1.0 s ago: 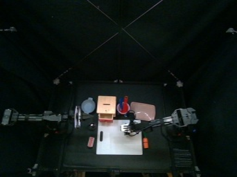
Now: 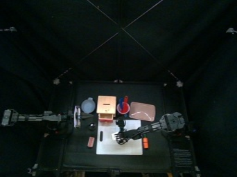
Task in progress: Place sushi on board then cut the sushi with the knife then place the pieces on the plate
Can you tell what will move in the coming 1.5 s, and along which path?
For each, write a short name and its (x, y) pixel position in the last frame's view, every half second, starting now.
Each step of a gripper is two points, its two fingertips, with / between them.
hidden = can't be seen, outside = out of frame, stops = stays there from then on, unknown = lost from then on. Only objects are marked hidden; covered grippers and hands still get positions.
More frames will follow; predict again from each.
robot's left gripper: (91, 116)/(91, 116) (91, 112)/(91, 112) (92, 109)/(92, 109) (92, 108)/(92, 108)
robot's right gripper: (115, 134)/(123, 133) (127, 118)/(131, 112) (129, 103)/(131, 98) (124, 101)/(126, 97)

